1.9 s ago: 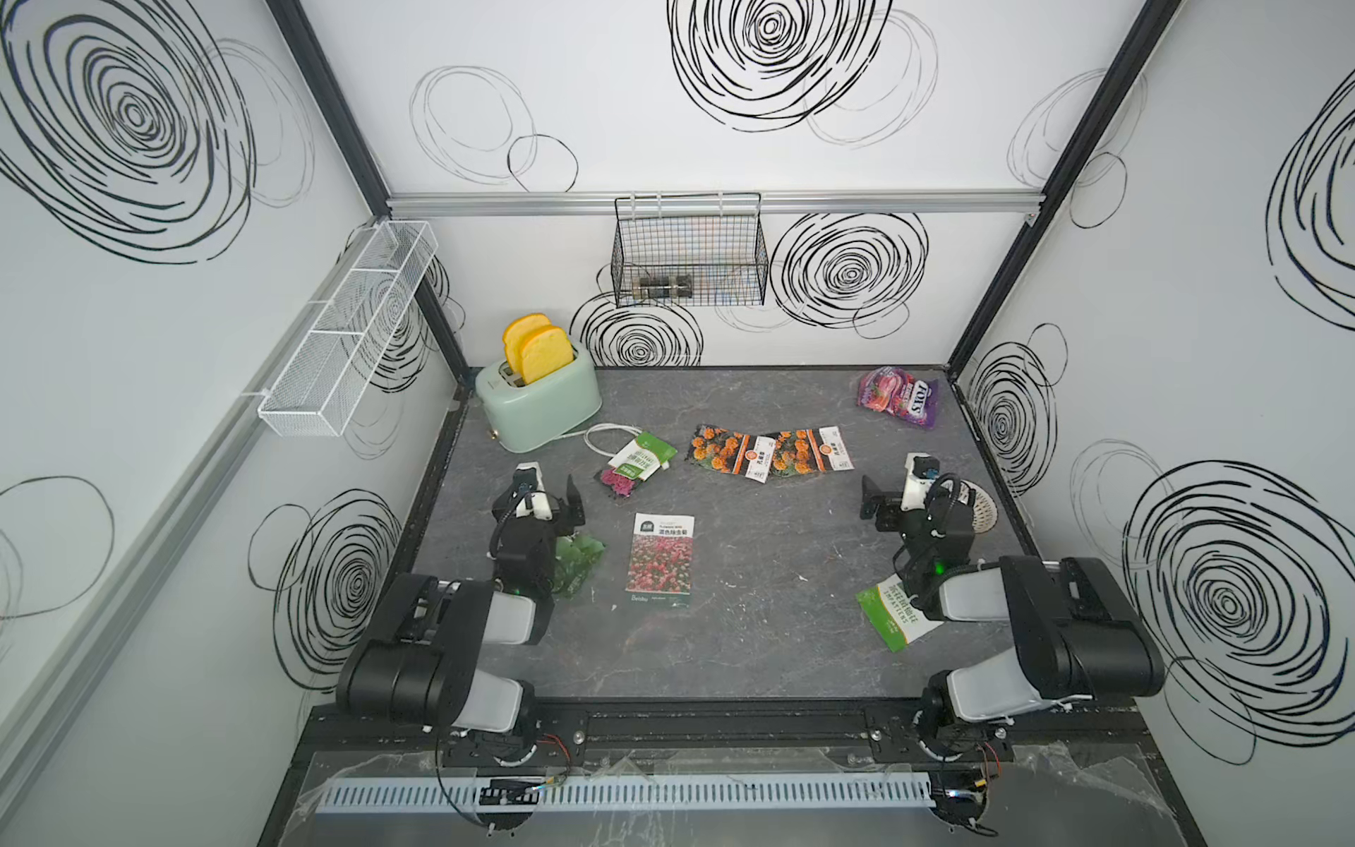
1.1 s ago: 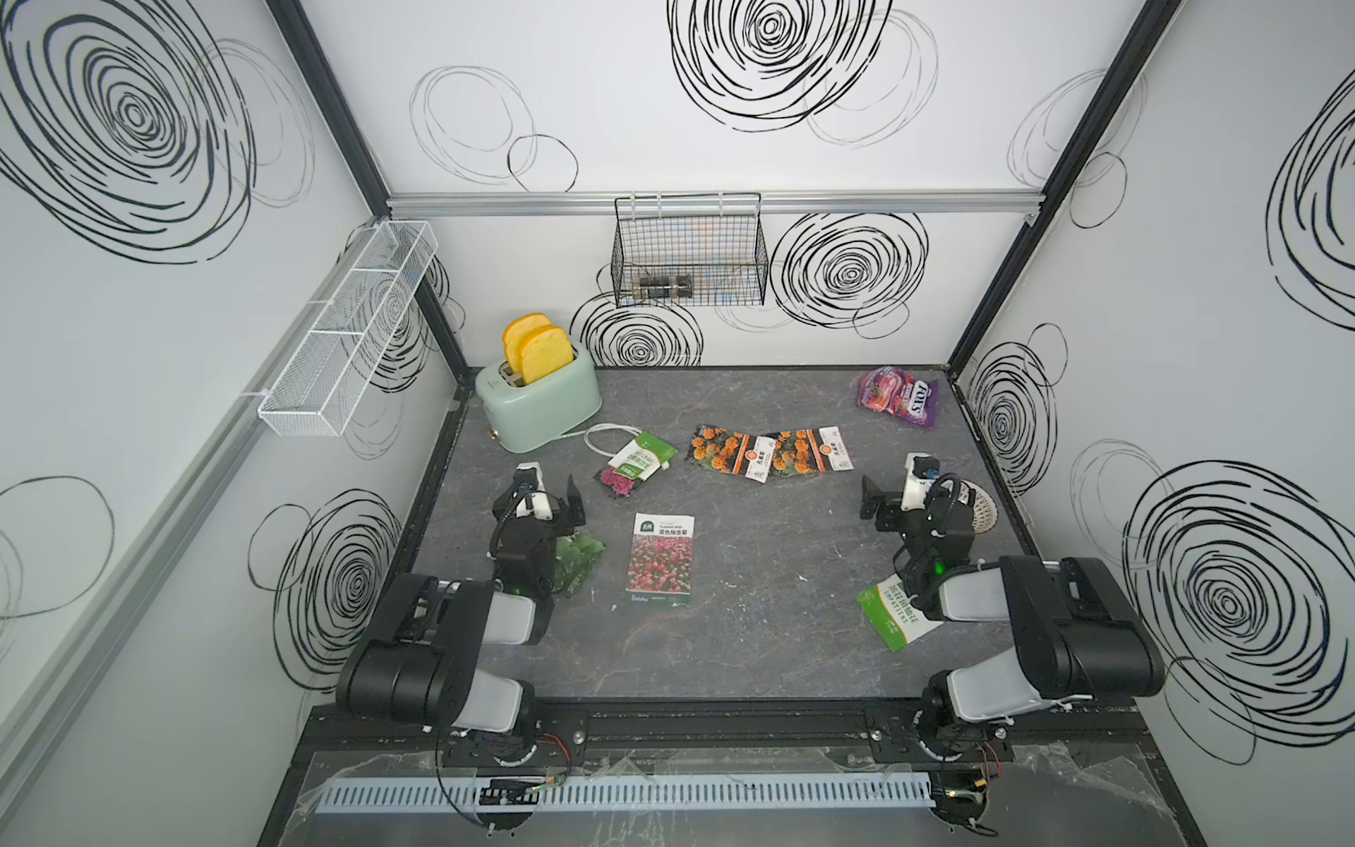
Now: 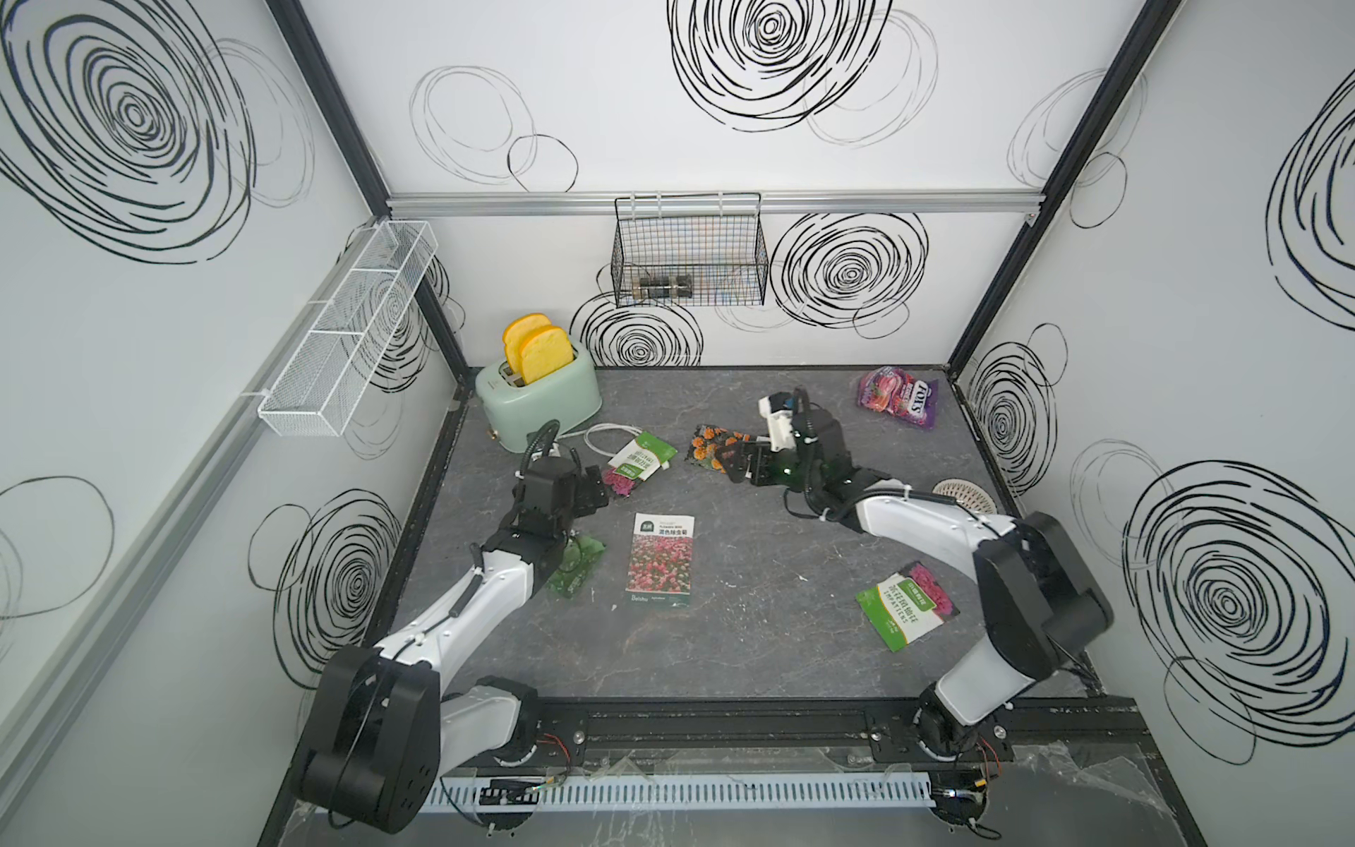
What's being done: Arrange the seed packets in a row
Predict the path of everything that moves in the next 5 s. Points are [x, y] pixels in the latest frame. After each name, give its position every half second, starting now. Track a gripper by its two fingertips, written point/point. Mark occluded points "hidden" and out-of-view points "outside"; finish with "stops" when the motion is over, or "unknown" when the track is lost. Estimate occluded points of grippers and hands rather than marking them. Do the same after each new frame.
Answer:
left gripper: [584, 464]/[606, 498] [544, 508]/[555, 534] [545, 514]/[551, 545] [562, 472]/[581, 500] [541, 489]/[558, 518] [538, 497]/[555, 525] [543, 496]/[560, 523] [637, 518]/[641, 553] [699, 539]/[694, 578] [701, 547]/[693, 585] [690, 547]/[682, 584]
right gripper: [733, 474]/[741, 440] [639, 502]/[654, 474] [642, 523]/[659, 498] [637, 528]/[656, 502] [591, 568]/[606, 539] [564, 557]/[579, 531] [583, 507]/[600, 482] [689, 485]/[696, 453] [784, 473]/[788, 440] [815, 475]/[821, 446] [817, 479]/[824, 452]

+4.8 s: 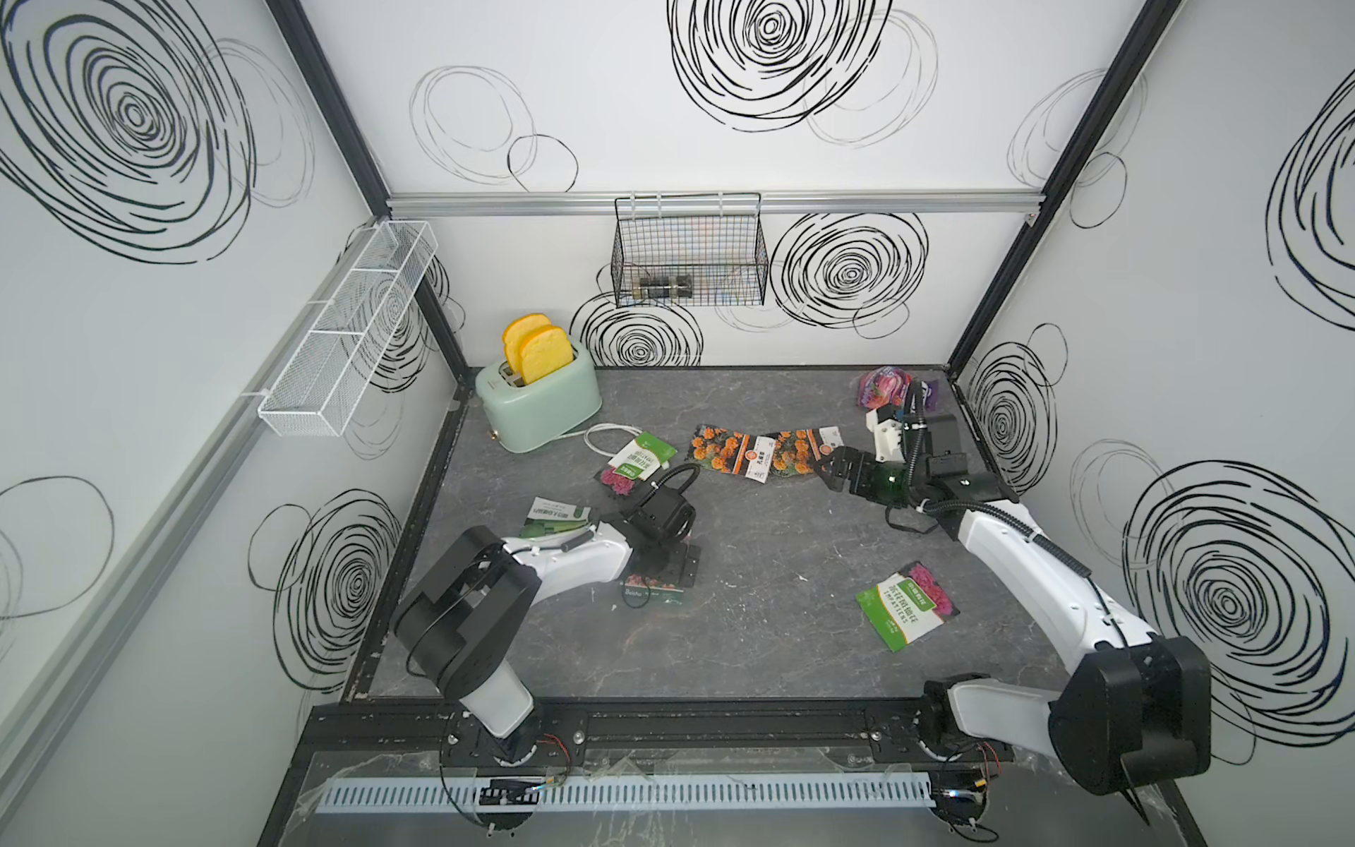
pink flower seed packet with white header: [656, 557] [640, 554] [626, 552] stops
green, white and magenta seed packet: [635, 462] [635, 462] [635, 462] [635, 462] [634, 462] [627, 459] [615, 453] [613, 450] [651, 443] [700, 447] [712, 495]
left gripper: [699, 548]/[690, 587] [681, 544]/[674, 581] [665, 540]/[660, 577] [650, 525]/[648, 561] [622, 510]/[627, 545] [601, 509]/[610, 545] [601, 506]/[610, 541] [598, 502]/[609, 536] [595, 491]/[608, 527] [602, 491]/[613, 527] [613, 491]/[621, 528]
right gripper: [821, 479]/[828, 451] [812, 479]/[820, 452] [792, 482]/[801, 457] [729, 478]/[741, 456] [660, 472]/[673, 452] [634, 472]/[646, 456] [622, 466]/[630, 456] [623, 465]/[629, 457] [656, 457]/[662, 449] [704, 458]/[708, 450] [724, 504]/[727, 495]

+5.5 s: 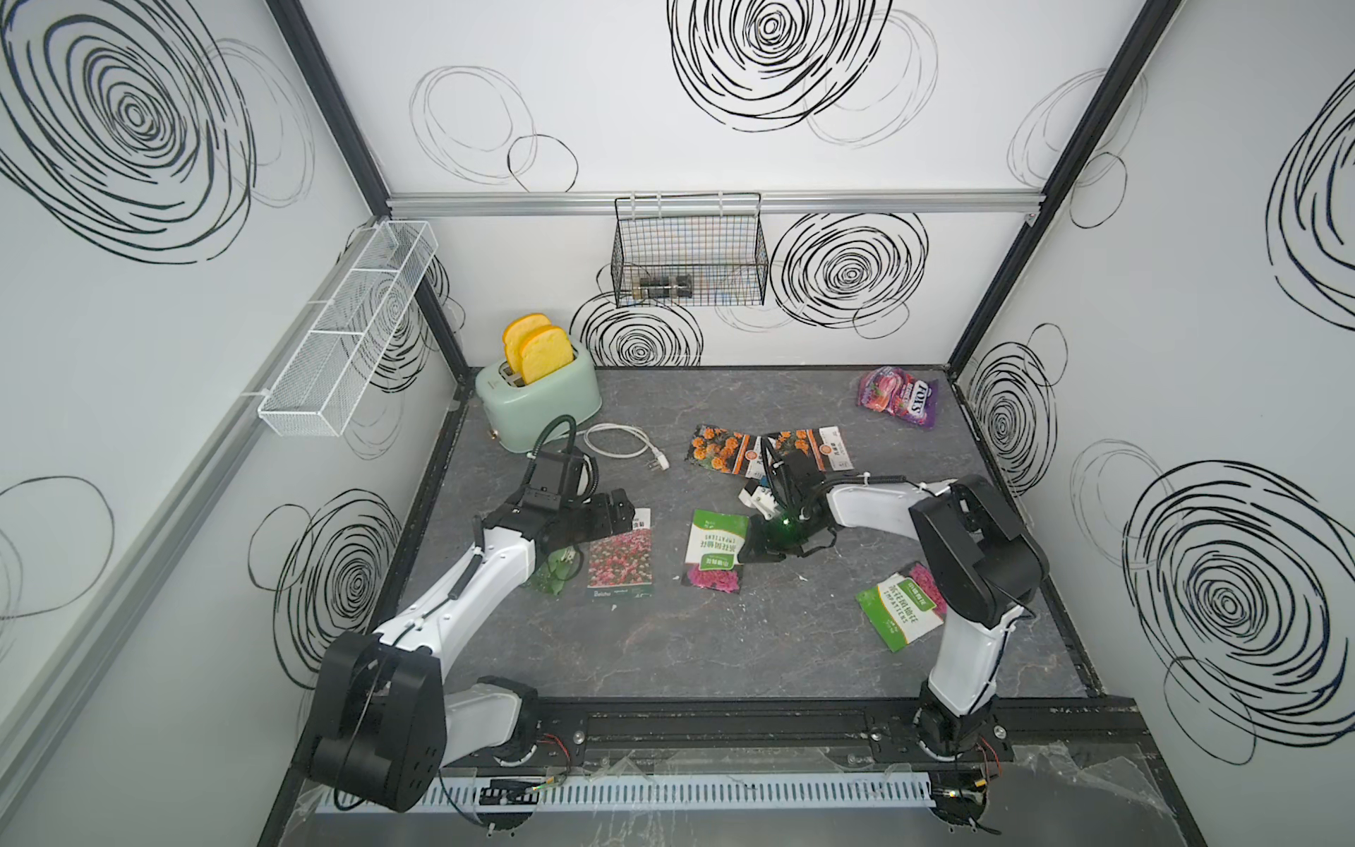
green, white and magenta seed packet: [716, 551] [698, 547] [691, 534] [741, 496] [760, 471] [767, 451] [767, 446] [765, 445] [741, 457] [737, 479] [737, 486]
left gripper: [625, 491]/[631, 529] [623, 491]/[629, 529] [622, 490]/[629, 528] [658, 491]/[664, 527] [693, 487]/[696, 526] [726, 482]/[725, 523] [738, 473]/[739, 503] [744, 464]/[750, 477] [717, 466]/[719, 478] [721, 489]/[715, 501] [724, 496]/[716, 510]
right gripper: [737, 557]/[739, 548] [721, 556]/[724, 547] [714, 543]/[716, 534] [742, 506]/[746, 498] [757, 482]/[761, 474] [767, 463]/[771, 455] [771, 464]/[775, 455] [774, 469]/[778, 461] [778, 461]/[780, 443] [765, 467]/[771, 444] [752, 475]/[760, 458]

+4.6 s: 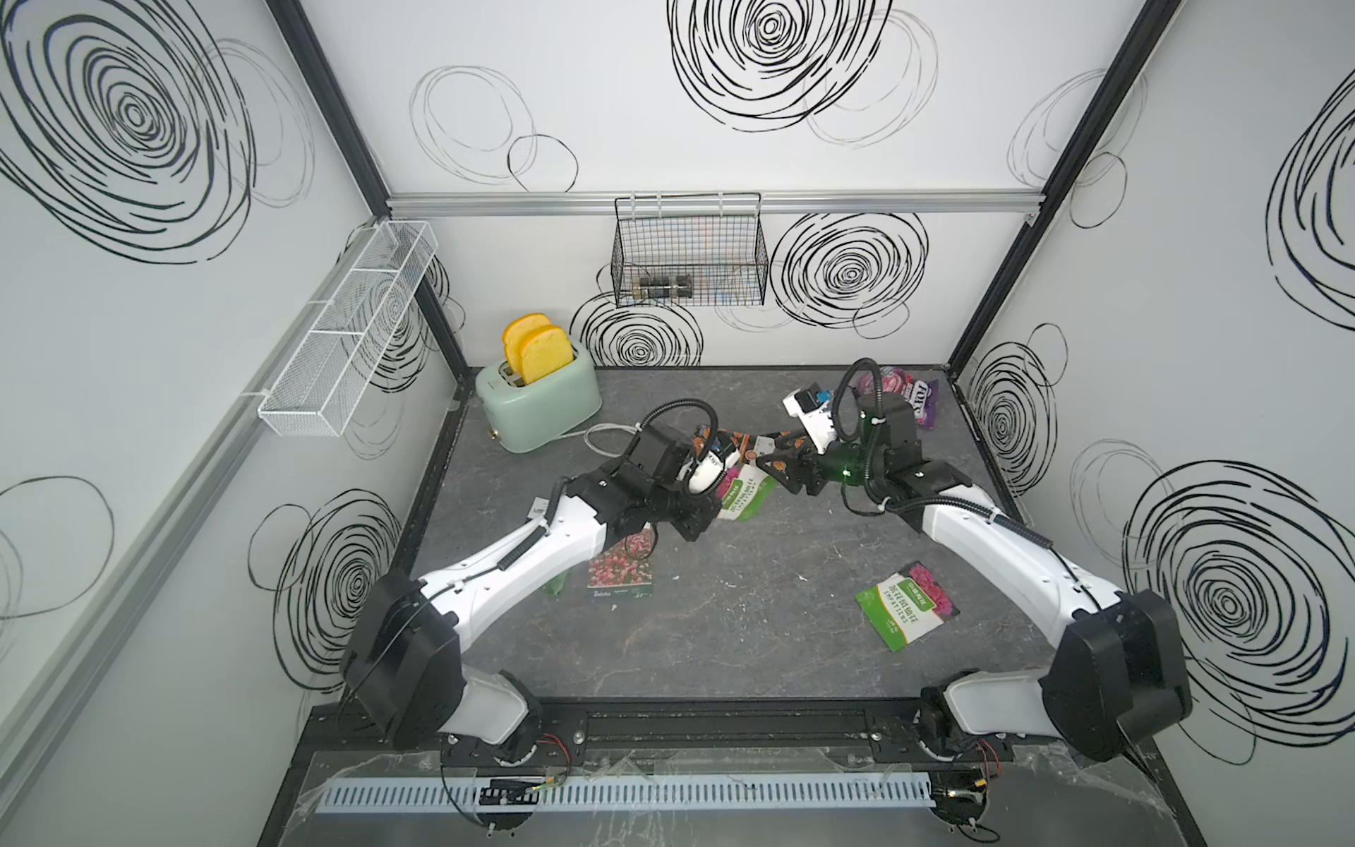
green, white and magenta seed packet: [739, 485] [736, 486] [736, 488] [734, 505] [708, 542] [695, 544] stops
left gripper: [726, 495]/[718, 508] [724, 497]/[715, 511] [715, 488]/[706, 510] [667, 453]/[663, 492] [615, 462]/[624, 498] [611, 472]/[621, 506] [612, 477]/[622, 511] [612, 480]/[622, 514] stops
right gripper: [760, 470]/[769, 447] [749, 476]/[756, 461] [743, 482]/[749, 473] [744, 497]/[748, 489] [719, 531]/[725, 523] [709, 536]/[715, 528] [708, 538]/[715, 526] [711, 538]/[720, 514] [724, 534]/[734, 507] [742, 528]/[753, 502] [757, 523]/[768, 498]

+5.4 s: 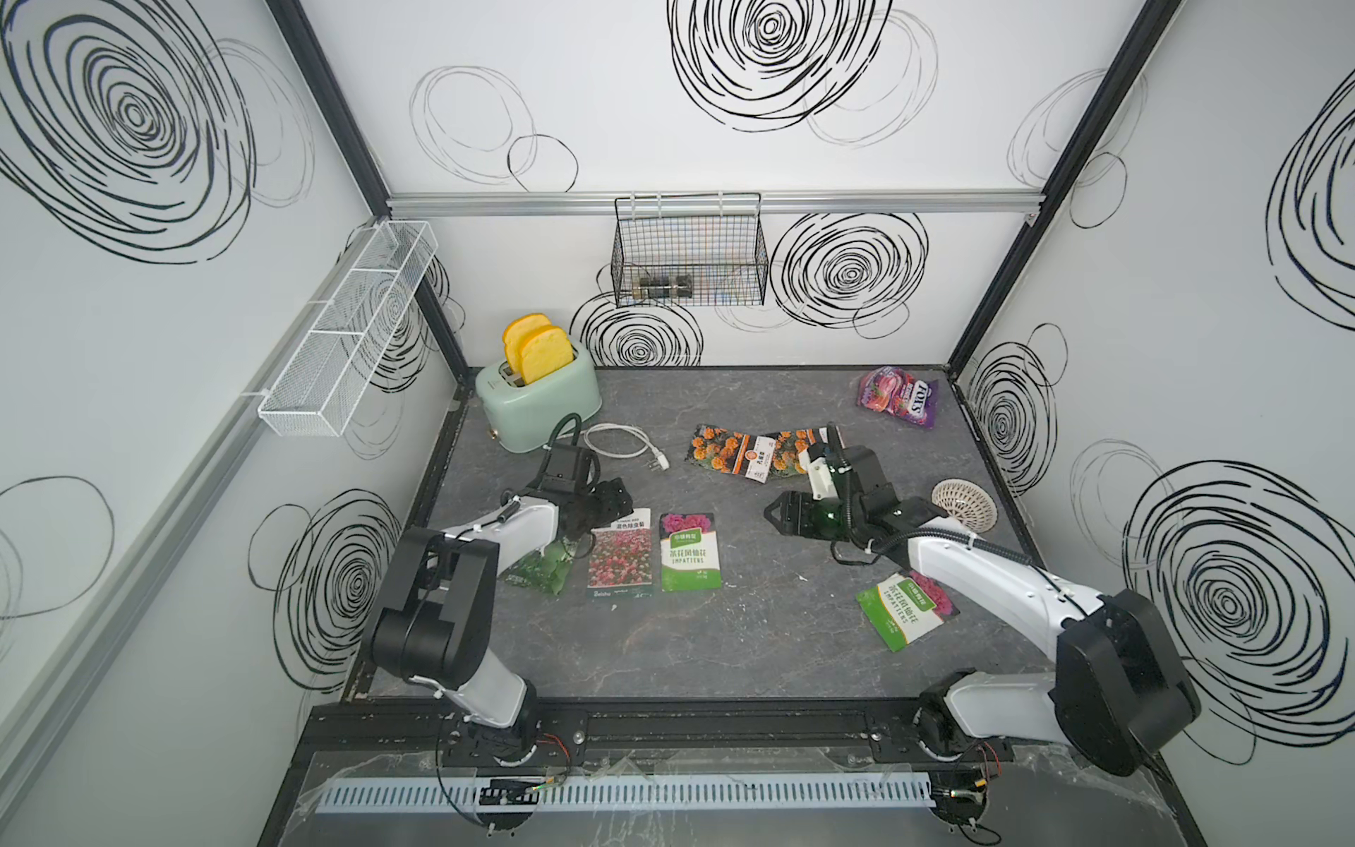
green, white and magenta seed packet: [906, 606] [906, 606] [906, 606] [906, 606] [889, 599] [853, 586] [832, 582] [832, 582] [829, 581] [819, 575] [802, 560]
left gripper: [622, 481]/[633, 510] [620, 475]/[629, 505] [629, 464]/[637, 496] [677, 470]/[680, 508] [724, 499]/[721, 539] [721, 513]/[716, 552] [742, 536]/[732, 574] [797, 556]/[782, 592] [812, 561]/[798, 595] [817, 571]/[804, 595] [797, 565]/[788, 584]
right gripper: [766, 521]/[779, 495] [768, 521]/[780, 495] [783, 518]/[796, 493] [819, 539]/[833, 512] [827, 574]/[845, 545] [803, 552]/[825, 524] [812, 534]/[836, 511] [832, 588]/[857, 565] [832, 583]/[857, 561] [834, 577]/[855, 554] [836, 567]/[859, 545]

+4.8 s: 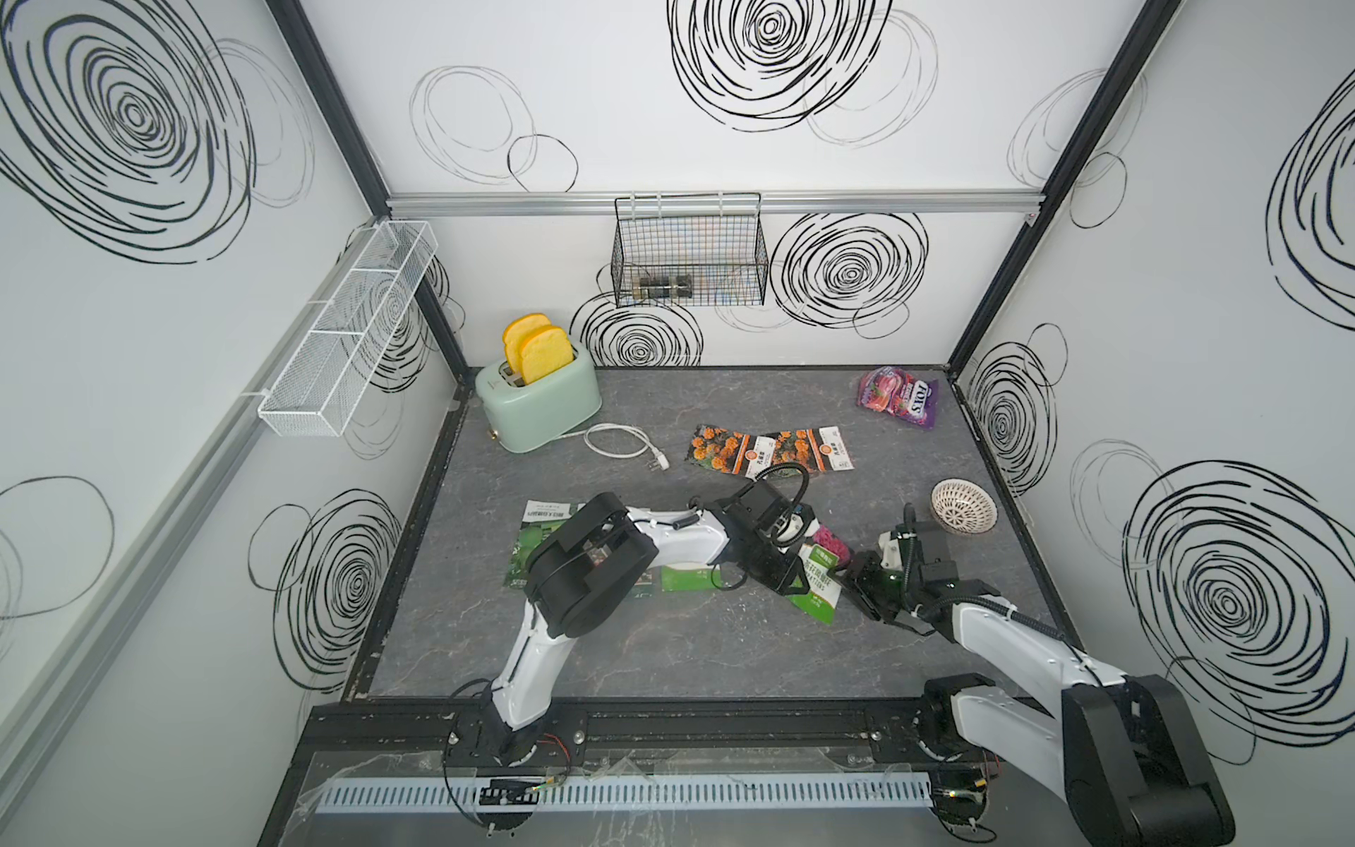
green, white and magenta seed packet: [813, 574] [790, 544] [766, 544] [777, 548] [774, 548] [769, 548] [758, 544] stops
left gripper: [807, 576]/[798, 595] [785, 553]/[777, 572] [769, 551]/[762, 572] [781, 540]/[779, 576] [755, 536]/[751, 577] [703, 544]/[697, 589] [688, 542]/[682, 587] stops
right gripper: [834, 576]/[855, 553] [838, 557]/[864, 536] [830, 557]/[853, 534] [826, 553]/[847, 527] [793, 546]/[807, 518] [756, 555]/[762, 525] [747, 551]/[752, 519] [760, 540]/[771, 508] [755, 557]/[765, 523] stops

